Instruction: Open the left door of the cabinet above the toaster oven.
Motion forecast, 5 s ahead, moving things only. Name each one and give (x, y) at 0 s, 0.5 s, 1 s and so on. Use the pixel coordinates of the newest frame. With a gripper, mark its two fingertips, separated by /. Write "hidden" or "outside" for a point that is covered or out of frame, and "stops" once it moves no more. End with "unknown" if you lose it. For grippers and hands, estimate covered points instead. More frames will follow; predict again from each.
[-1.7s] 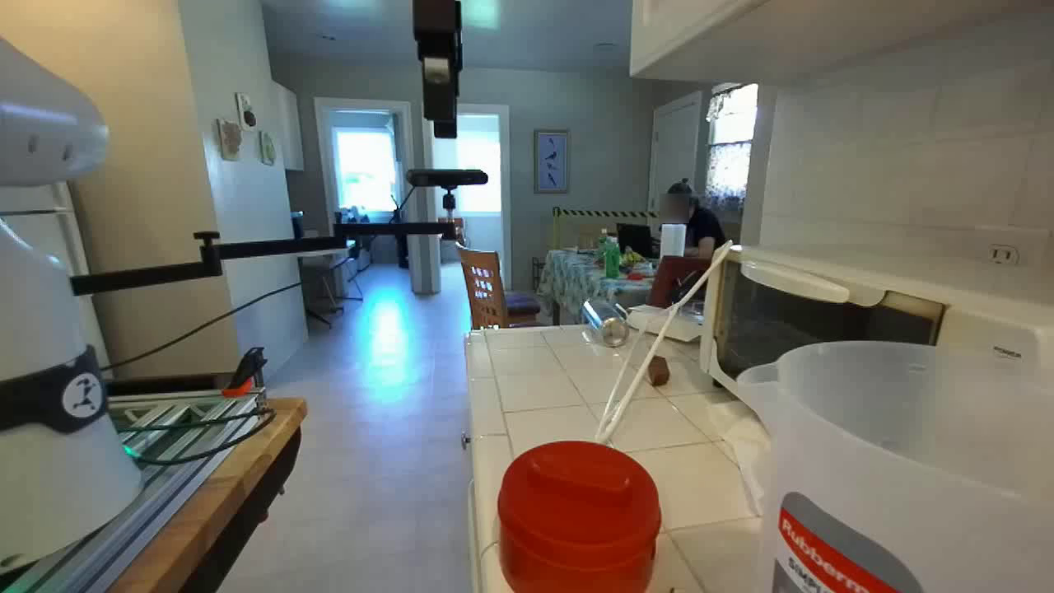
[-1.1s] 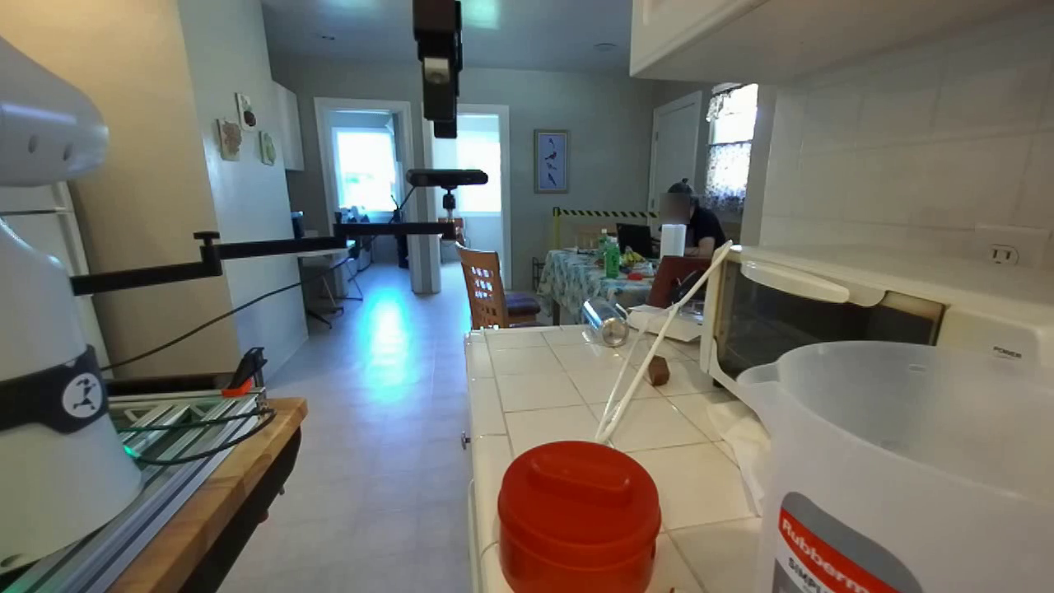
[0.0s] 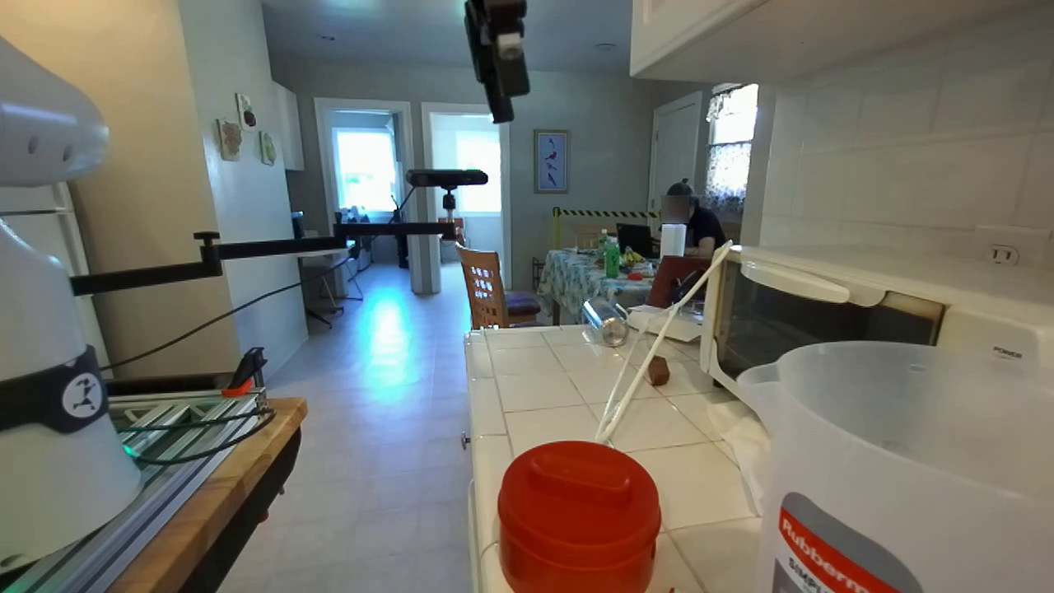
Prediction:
gripper: (518, 93)/(504, 120) (640, 37)/(602, 76) outside/(650, 21) outside/(662, 7) outside outside outside outside outside outside outside

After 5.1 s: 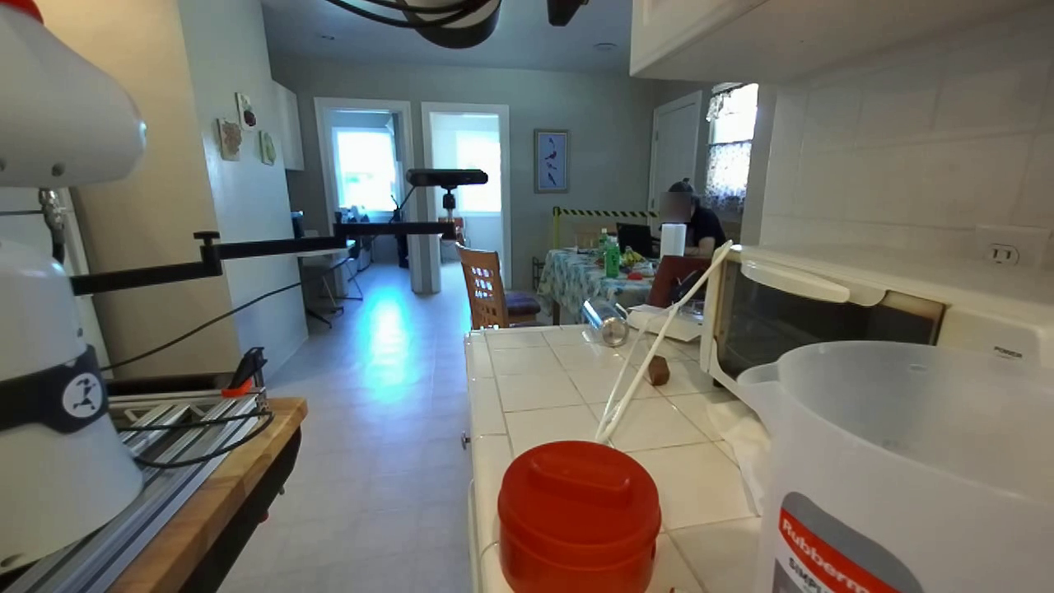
white cabinet door: (665, 28) (665, 28) (665, 28) (665, 28) (665, 28) (662, 28) (658, 28) (651, 29) (644, 29) (636, 31) (629, 32)

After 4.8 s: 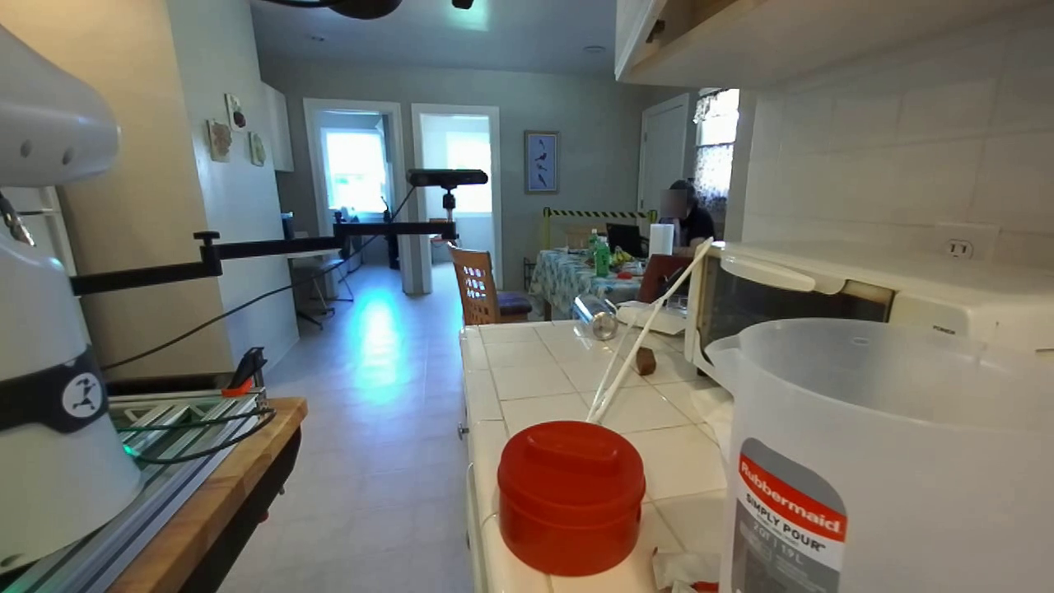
white cabinet door: (631, 31) (627, 32) (623, 32) (614, 34) (590, 37) (566, 40) (560, 42) (557, 42) stops
gripper: outside outside outside outside outside/(579, 2) (568, 20)/(544, 27) (555, 33)/(516, 39) (557, 31)/(517, 38) (558, 30)/(518, 36) (558, 31)/(539, 33) (550, 33)/(538, 34)

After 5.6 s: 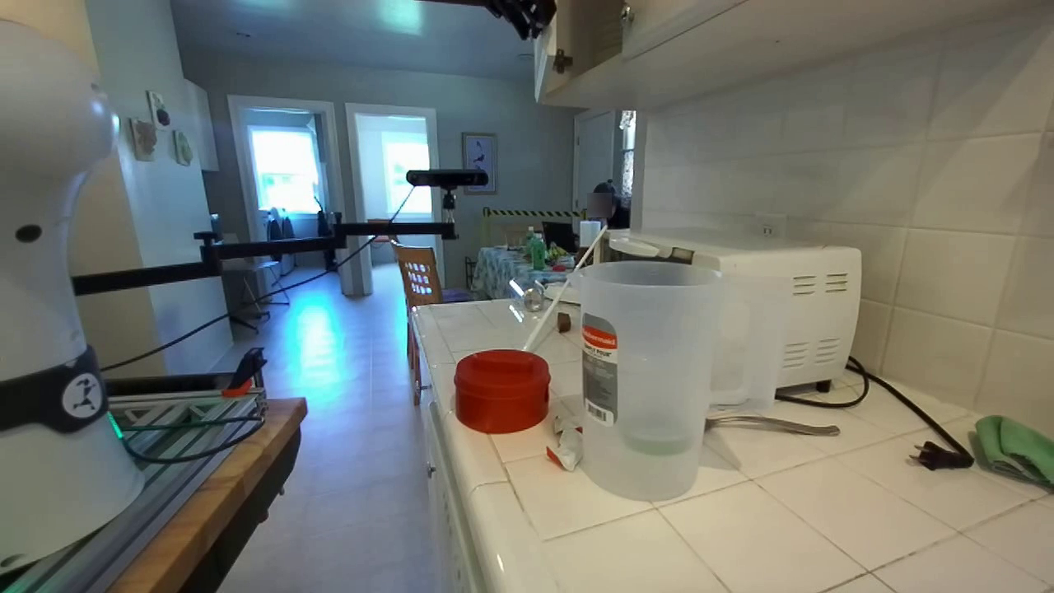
white cabinet door: (545, 44) (537, 46) (528, 46) (519, 44) (514, 44) (501, 44) (484, 45) (477, 45) (470, 46) stops
gripper: (542, 35)/(529, 34) (533, 35)/(521, 33) (510, 35)/(497, 31) (499, 36)/(486, 31) (491, 37)/(478, 33) (468, 42)/(455, 36) (421, 51)/(408, 43) (399, 56)/(386, 47) (389, 57)/(376, 48) (384, 58)/(371, 48) (388, 57)/(367, 42)

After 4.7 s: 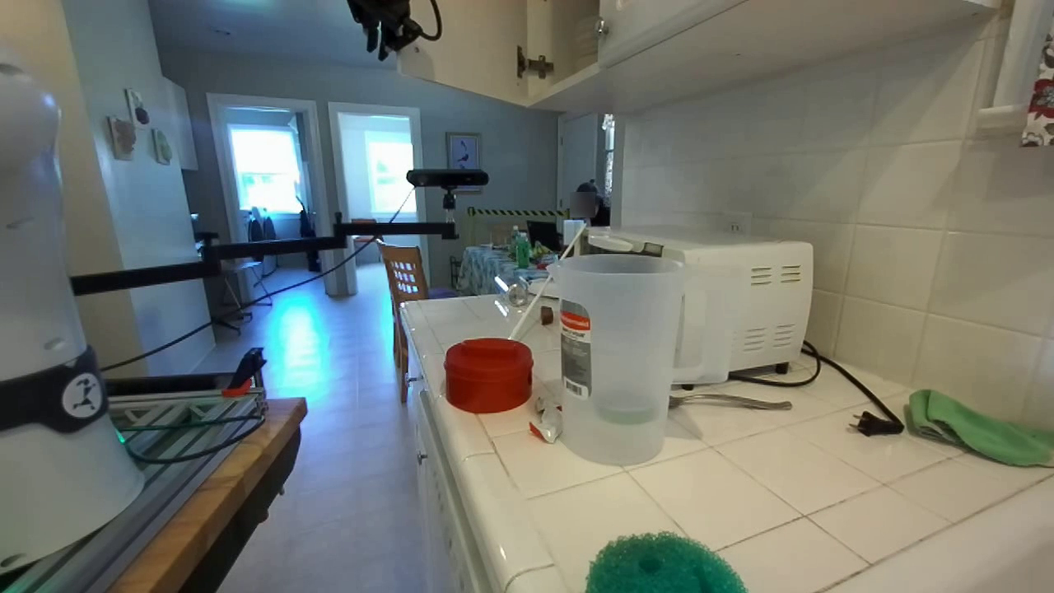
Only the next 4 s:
gripper: (386, 58)/(375, 50) (392, 56)/(360, 32) (403, 58)/(359, 28) (400, 65)/(356, 34) (396, 65)/(351, 35) (395, 65)/(350, 36) (381, 50)/(333, 19) (336, 19)/outside outside

